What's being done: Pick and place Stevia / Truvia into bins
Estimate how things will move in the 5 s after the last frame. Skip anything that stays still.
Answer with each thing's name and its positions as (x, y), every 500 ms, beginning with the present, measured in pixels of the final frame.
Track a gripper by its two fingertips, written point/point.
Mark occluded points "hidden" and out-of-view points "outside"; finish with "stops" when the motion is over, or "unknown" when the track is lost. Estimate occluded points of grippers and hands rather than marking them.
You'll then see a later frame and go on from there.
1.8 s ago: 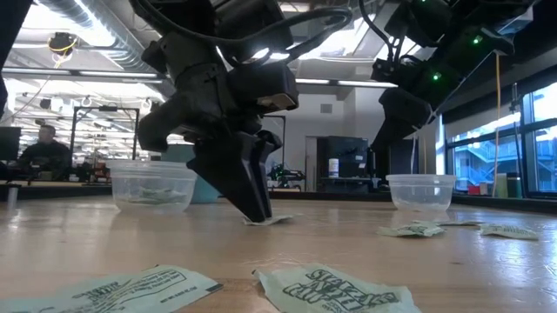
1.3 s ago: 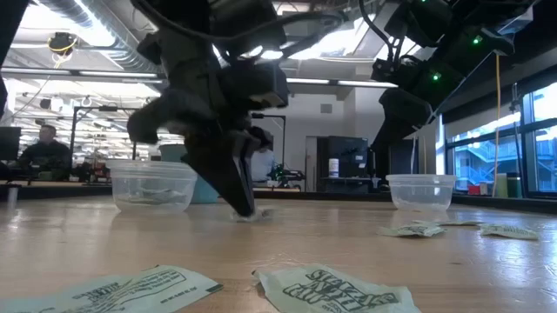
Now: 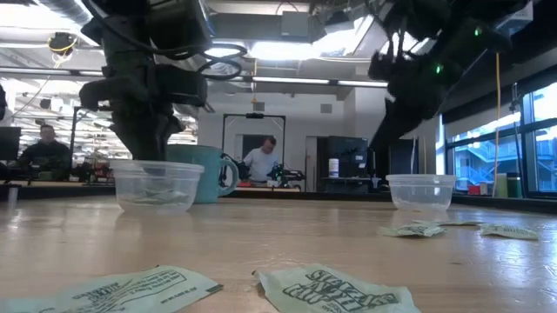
green sweetener packet: (449, 223) (449, 223) (449, 223) (451, 219) (453, 214) (451, 206) (441, 193) (432, 181) (425, 187) (419, 206) (419, 206)
robot's left gripper: (162, 179)/(160, 179) (178, 120)/(173, 117) (186, 55)/(180, 50) (185, 56)/(180, 50) (186, 57)/(181, 52) (186, 58)/(181, 53) (184, 63)/(179, 59) (184, 64)/(179, 59) (183, 66)/(178, 62) (183, 66)/(178, 62) (181, 72)/(176, 68)
robot's right gripper: (371, 149)/(372, 149) (414, 131)/(405, 135) (459, 157)/(452, 159) (471, 220)/(462, 216) (470, 231)/(469, 231) (433, 153)/(433, 153) (429, 160)/(429, 160) (432, 171)/(433, 171) (432, 172)/(434, 170) (399, 132)/(393, 138) (483, 179)/(469, 182)

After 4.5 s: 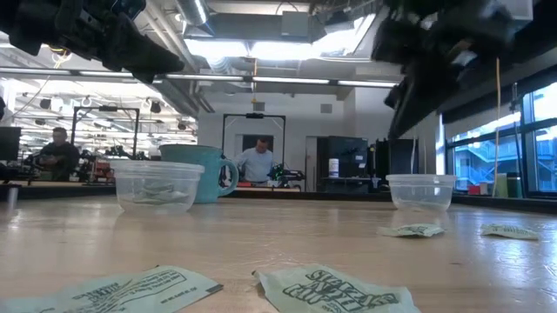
green sweetener packet: (508, 231) (508, 231) (501, 231) (489, 208) (469, 190) (446, 185) (423, 180) (420, 190) (418, 200) stops
robot's right gripper: (399, 132)/(393, 138) (483, 179)/(469, 182) (514, 248)/(497, 243) (499, 241)/(497, 240) (438, 124)/(438, 124) (418, 144)/(418, 144) (422, 174)/(422, 174) (418, 174)/(418, 174) (415, 170)/(413, 170) (399, 129)/(391, 131) (402, 181)/(393, 180)

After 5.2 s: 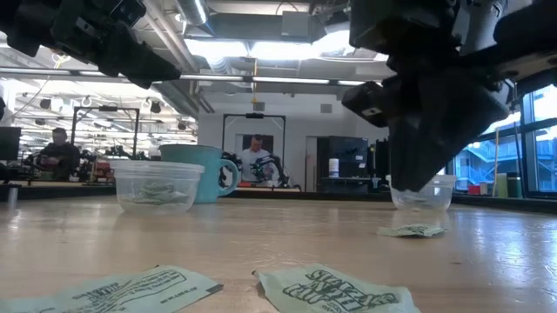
green sweetener packet: (413, 230) (413, 230) (413, 230) (413, 230) (410, 229) (411, 161) (412, 112) (414, 143) (421, 181) (419, 197) (419, 197)
robot's left gripper: (179, 75)/(174, 71) (179, 76)/(174, 72) (179, 76)/(174, 72) (177, 80)/(172, 76) (176, 87)/(171, 84) stops
robot's right gripper: (411, 188)/(400, 188) (435, 200)/(413, 198) (439, 205)/(407, 202) (422, 213)/(395, 208) (415, 245)/(403, 240) (416, 195)/(415, 195) (400, 101)/(400, 101) (404, 145)/(404, 145) (415, 178)/(415, 178) (413, 173)/(412, 172) (428, 92)/(414, 108)

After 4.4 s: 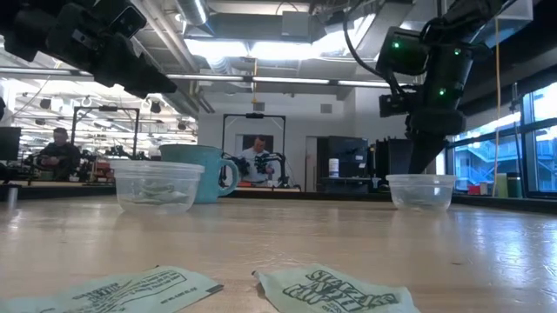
green sweetener packet: hidden hidden hidden hidden hidden hidden hidden (435, 131) (419, 158) (418, 186) (418, 194)
robot's left gripper: (175, 89)/(170, 85) (175, 89)/(170, 85) (175, 89)/(170, 85) (175, 88)/(170, 85) (175, 88)/(171, 85) (175, 89)/(170, 85) (175, 89)/(170, 85) (175, 88)/(171, 85) (175, 89)/(170, 86) (175, 89)/(170, 86) (186, 49)/(179, 42)
robot's right gripper: (412, 177)/(411, 176) (418, 106)/(407, 119) (478, 77)/(458, 96) outside/(526, 162) outside outside outside (428, 124)/(428, 124) (413, 156)/(413, 156) (416, 172)/(416, 172) (413, 172)/(415, 170)

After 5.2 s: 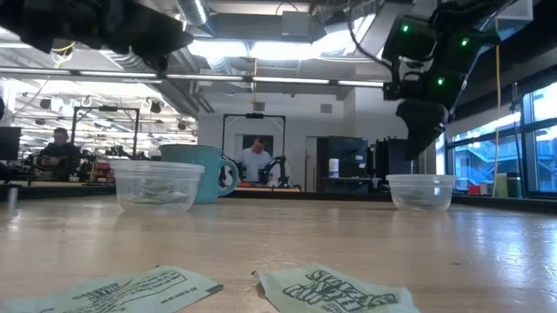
green sweetener packet: (115, 295) (115, 295) (115, 295) (115, 295) (115, 295) (93, 277) (108, 202) (154, 132) (157, 161) (158, 183) (158, 186)
robot's left gripper: (191, 38)/(181, 28) (200, 8)/outside (232, 37)/(185, 15) (209, 145)/(167, 138) (195, 259)/(138, 276) (173, 293)/(145, 303) (158, 129)/(156, 128) (164, 123)/(164, 123) (172, 156)/(171, 156) (176, 144)/(171, 145) (279, 39)/(267, 22)
robot's right gripper: (408, 162)/(411, 160) (398, 144)/(402, 144) (390, 140)/(393, 140) (390, 140)/(393, 139) (390, 139)/(393, 139) (390, 139)/(393, 139) (390, 140)/(393, 139) (390, 140)/(393, 139) (390, 140)/(393, 139) (390, 140)/(393, 139) (384, 136)/(386, 135)

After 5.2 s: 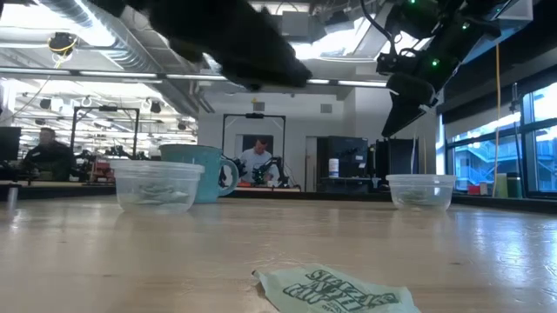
green sweetener packet: (335, 294) (335, 294) (346, 295) (360, 294) (361, 269) (368, 219) (290, 125) (220, 86) (180, 142) (167, 169) (163, 183)
robot's left gripper: (303, 77)/(289, 62) (348, 183)/(333, 183) (320, 287)/(302, 305) (313, 298)/(308, 303) (307, 298)/(304, 301) (311, 222)/(311, 222) (258, 154)/(258, 154) (197, 81)/(197, 81) (169, 143)/(169, 143) (158, 160)/(158, 161) (189, 67)/(189, 65)
robot's right gripper: (384, 136)/(386, 135) (386, 137)/(388, 136) (386, 137)/(389, 137) (386, 137)/(389, 137) (386, 137)/(389, 137) (386, 137)/(389, 137) (387, 138)/(389, 137) (387, 138)/(390, 138) (388, 138)/(390, 138) (387, 138)/(390, 138) (388, 113)/(390, 114)

